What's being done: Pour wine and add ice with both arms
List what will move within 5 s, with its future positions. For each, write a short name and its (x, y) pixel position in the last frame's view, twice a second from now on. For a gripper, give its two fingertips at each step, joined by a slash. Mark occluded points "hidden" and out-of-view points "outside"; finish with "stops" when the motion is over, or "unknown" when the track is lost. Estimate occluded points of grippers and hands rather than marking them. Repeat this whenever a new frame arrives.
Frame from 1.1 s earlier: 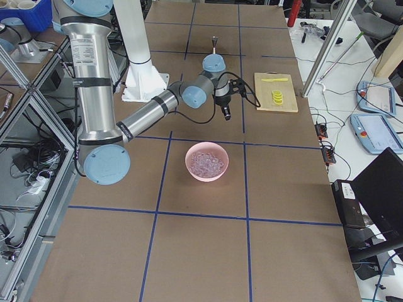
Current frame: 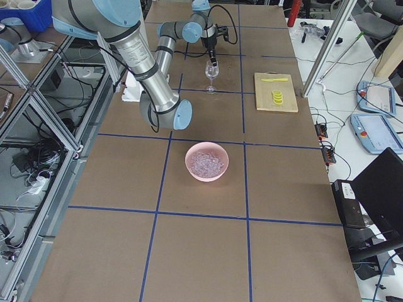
clear ice cube: (215, 65) (214, 63) (213, 62) (213, 62) (212, 69) (212, 75) stops
robot's right gripper: (215, 64)/(215, 67) (212, 61)/(212, 64) (212, 60)/(212, 62) (212, 60)/(212, 63) (211, 56)/(212, 64) (219, 59)/(222, 69) (234, 82)/(241, 92) (248, 122)/(258, 135) (236, 184)/(245, 203) (223, 207)/(229, 229) (220, 198)/(224, 219)

